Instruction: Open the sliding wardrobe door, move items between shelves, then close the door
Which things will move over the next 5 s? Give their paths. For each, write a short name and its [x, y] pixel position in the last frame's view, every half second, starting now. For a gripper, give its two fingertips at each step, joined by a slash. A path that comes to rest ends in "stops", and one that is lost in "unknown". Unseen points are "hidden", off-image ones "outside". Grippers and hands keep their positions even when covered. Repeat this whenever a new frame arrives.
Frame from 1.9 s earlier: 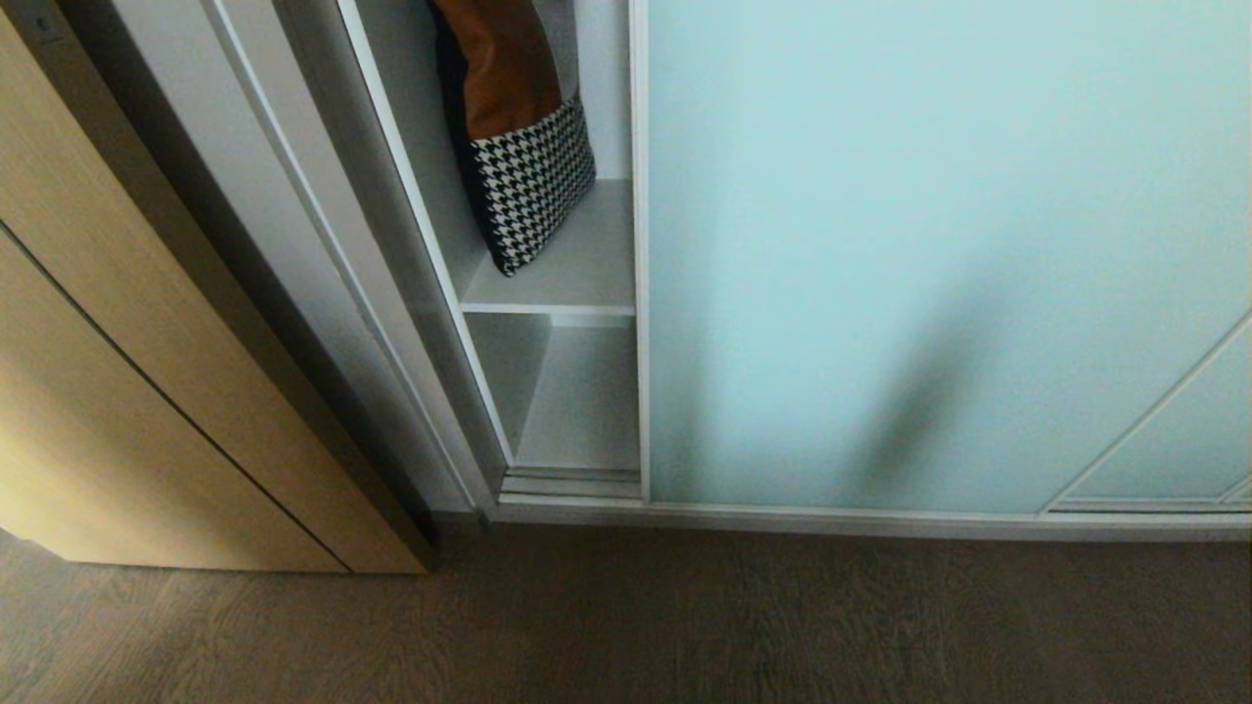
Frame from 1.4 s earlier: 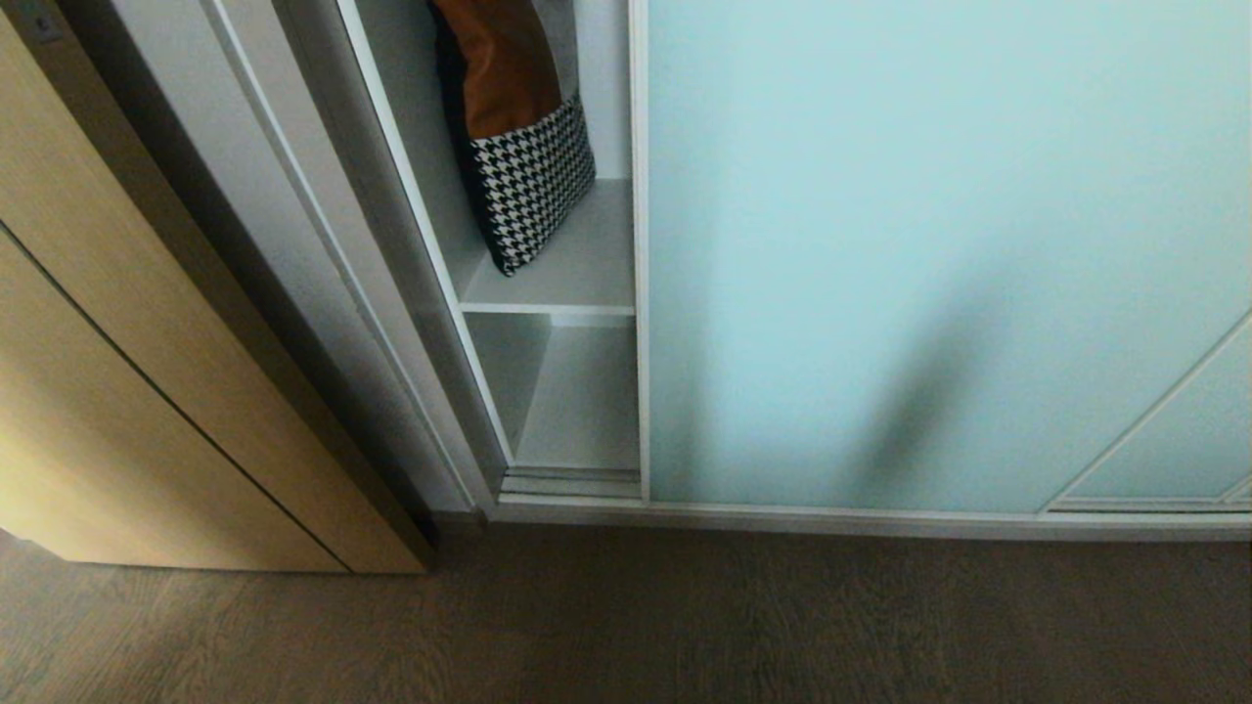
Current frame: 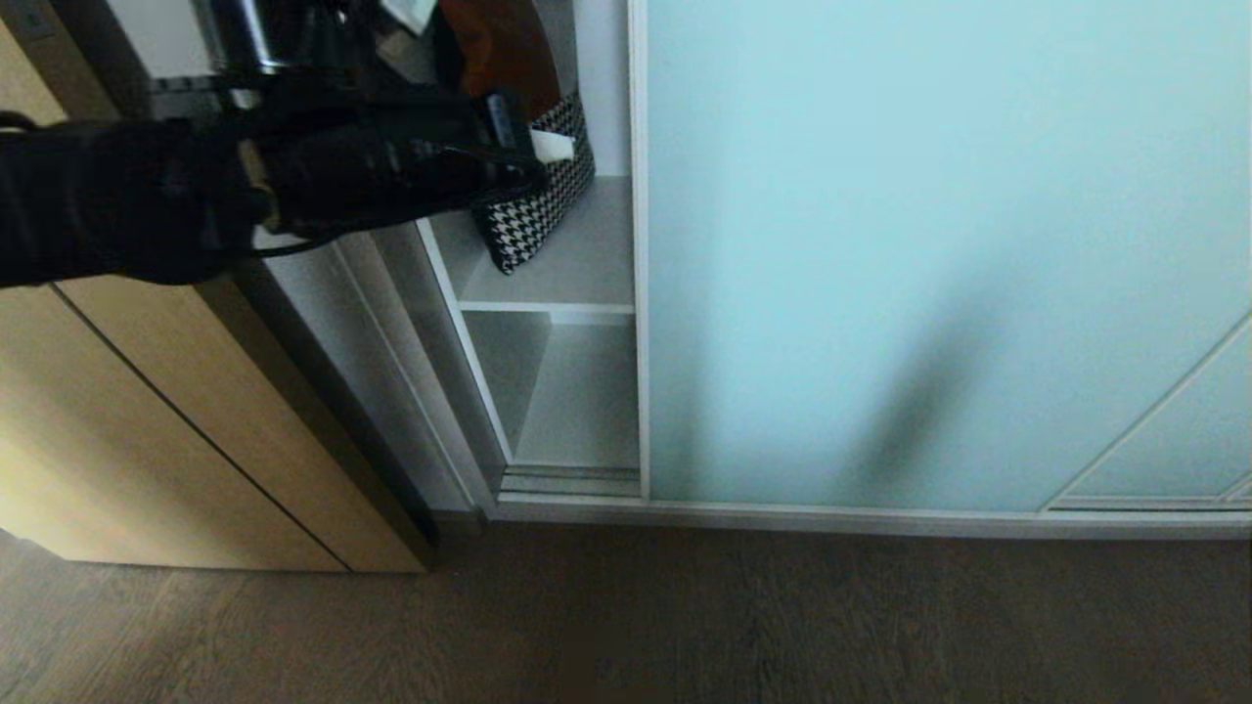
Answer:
light blue sliding wardrobe door: [927, 242] [927, 242] [927, 242] [927, 242] [927, 242] [927, 242] [926, 242] [919, 241] [912, 239] [902, 237] [888, 235]
robot's left gripper: [555, 138]/[556, 137] [640, 193]/[641, 192] [654, 218]/[655, 217] [690, 229]/[691, 229] [711, 168]/[713, 168] [688, 194]/[689, 194] [681, 217]/[682, 217] [659, 238]/[660, 238] [616, 236]/[617, 236] [582, 193]/[583, 193] [553, 142]/[554, 143]

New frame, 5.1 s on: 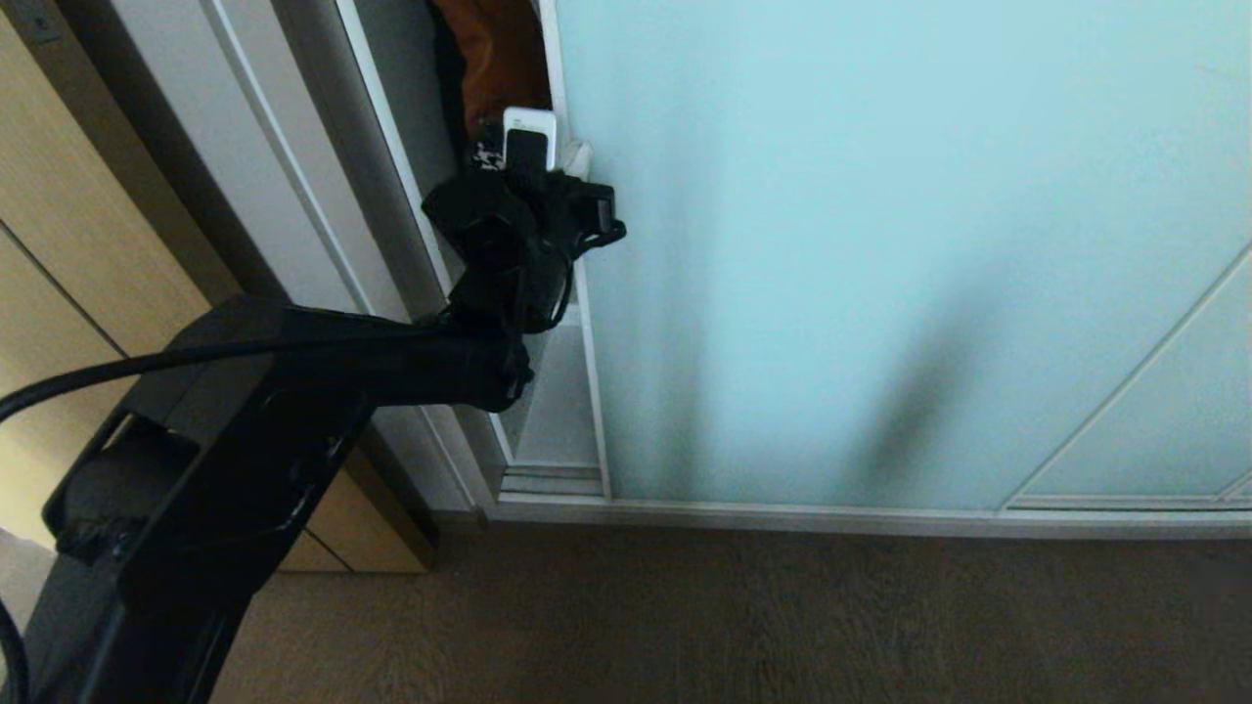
light blue sliding wardrobe door: [886, 235] [862, 230] [815, 224] [768, 220] [739, 217] [759, 219] [766, 219] stops
robot's left gripper: [550, 137]/[551, 137] [495, 118]/[497, 118] [444, 86]/[446, 86] outside [108, 32]/[111, 32] outside outside outside outside outside outside

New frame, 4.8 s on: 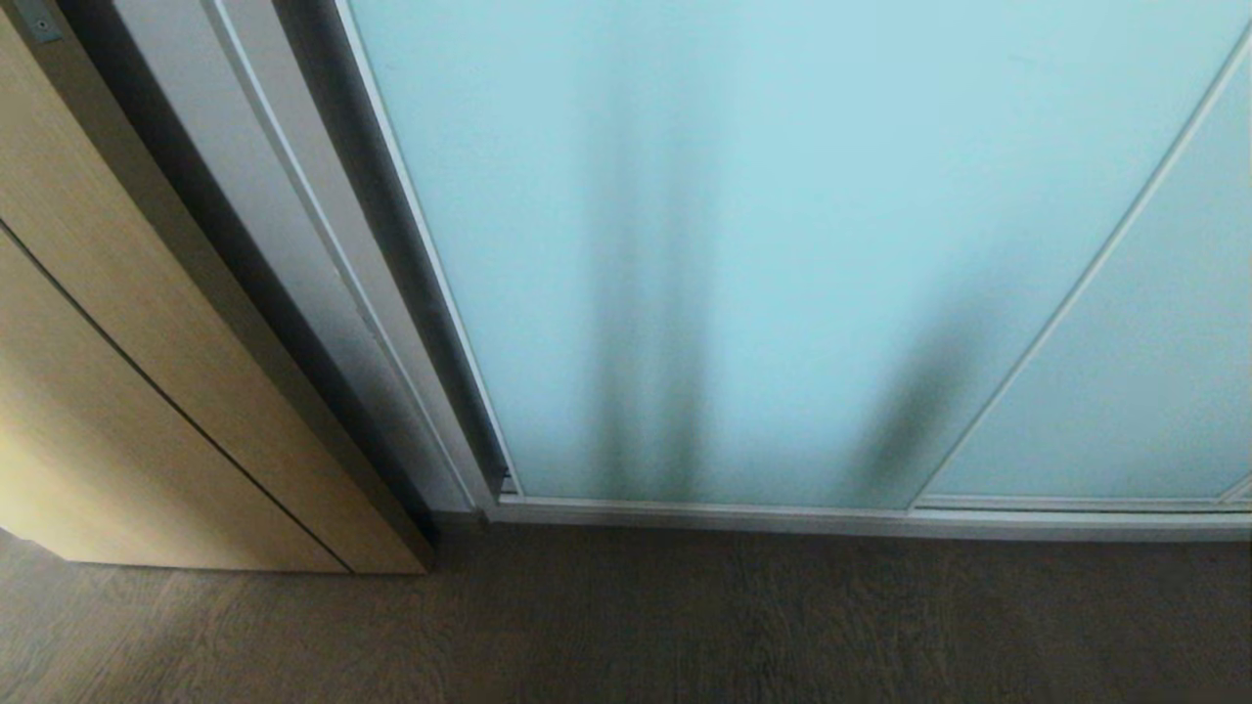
robot's left gripper: outside outside outside outside outside outside outside [225, 23]/[227, 23] [261, 40]/[263, 40] [292, 41]/[293, 41] [316, 39]/[317, 39]

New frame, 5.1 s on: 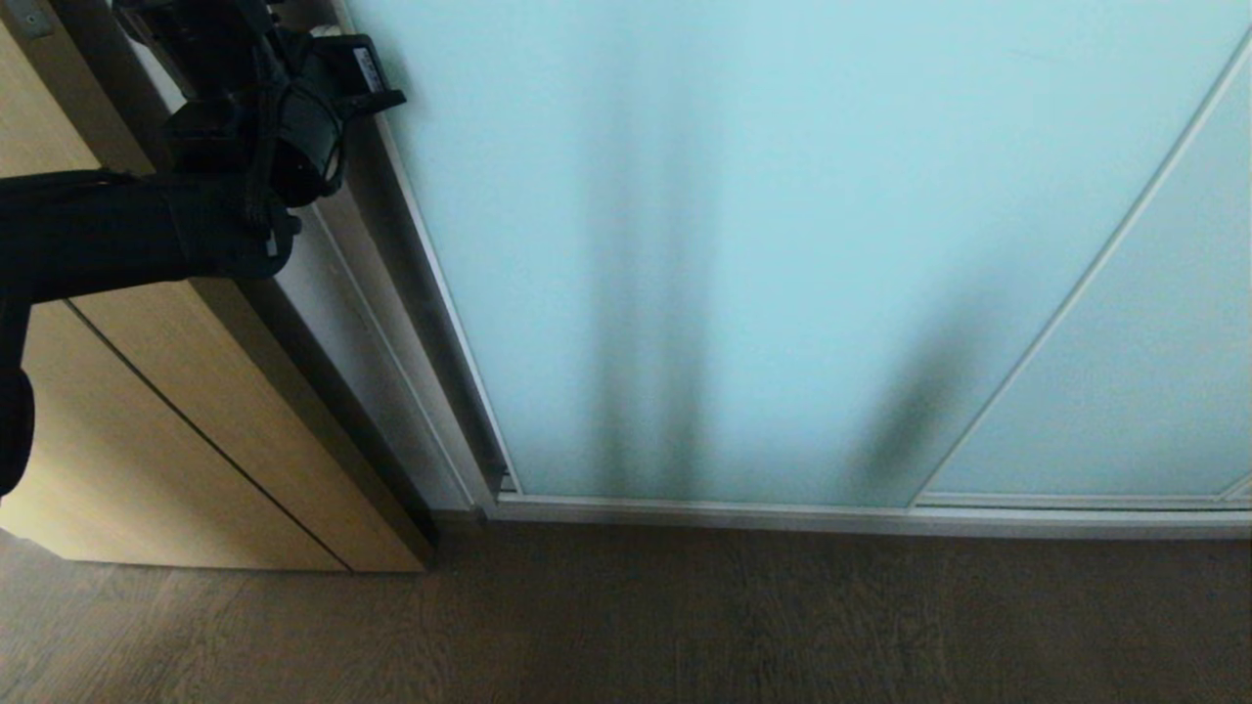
light blue sliding wardrobe door: [771, 219] [784, 221] [832, 228] [884, 235] [923, 242] [958, 248] [994, 254] [1012, 258] [1024, 262] stops
robot's left gripper: [327, 37]/[328, 36] [362, 43]/[364, 43] [434, 48]/[435, 48] [528, 53]/[530, 53] [656, 94]/[657, 94] [675, 30]/[677, 30] outside outside outside outside outside

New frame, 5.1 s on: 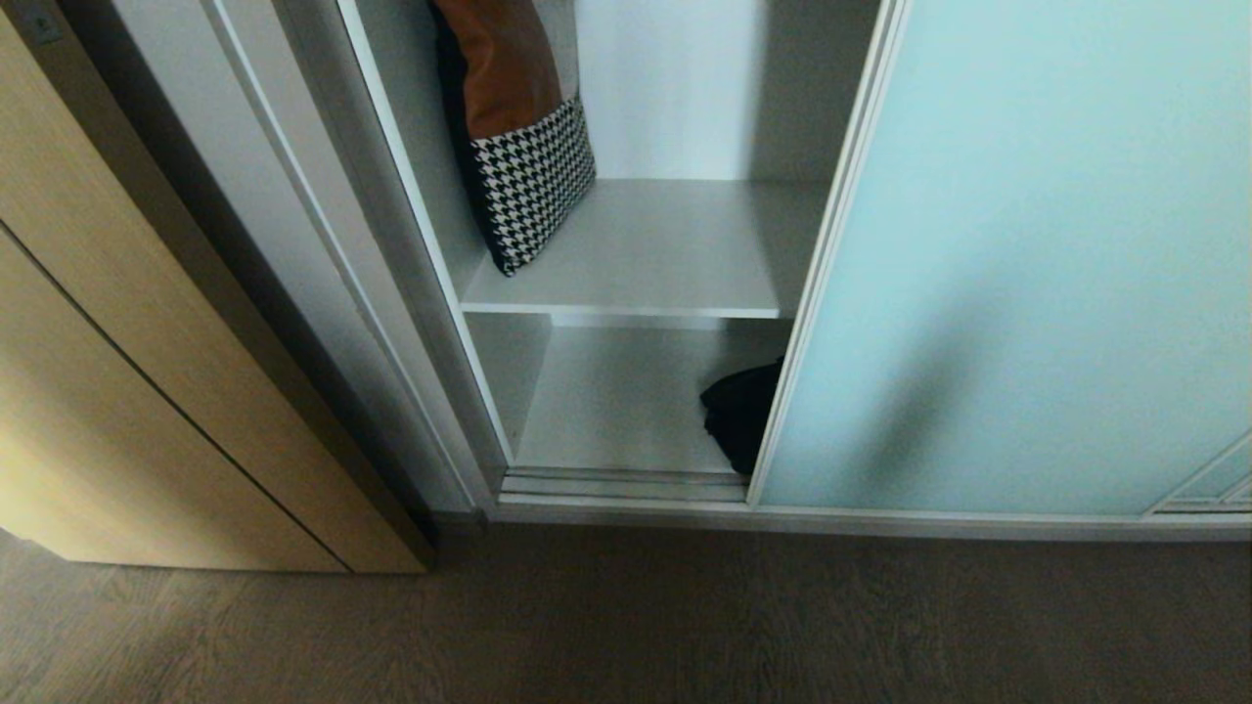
robot's right gripper: outside outside outside outside [1097, 283]/[1098, 283] [895, 217]/[896, 218] [814, 229]/[815, 230] [778, 203]/[779, 203] [786, 200]/[788, 201] [810, 201]/[811, 202] [847, 183]/[848, 184]

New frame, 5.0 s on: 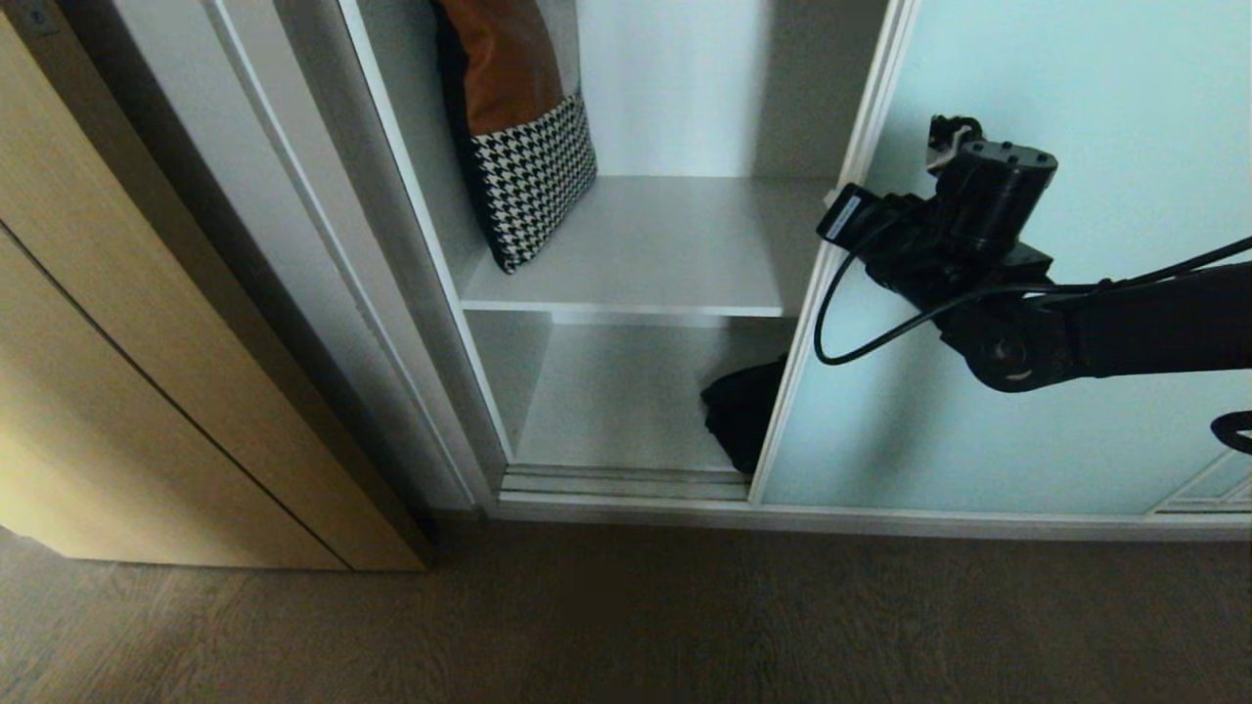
light blue sliding wardrobe door: [1033, 264] [1058, 274] [1084, 284] [1106, 299] [1120, 314] [1127, 324] stops
robot's right gripper: [847, 183]/[848, 184] [895, 192]/[896, 193] [926, 176]/[927, 177] [1011, 109]/[1012, 111] outside outside outside outside outside outside outside

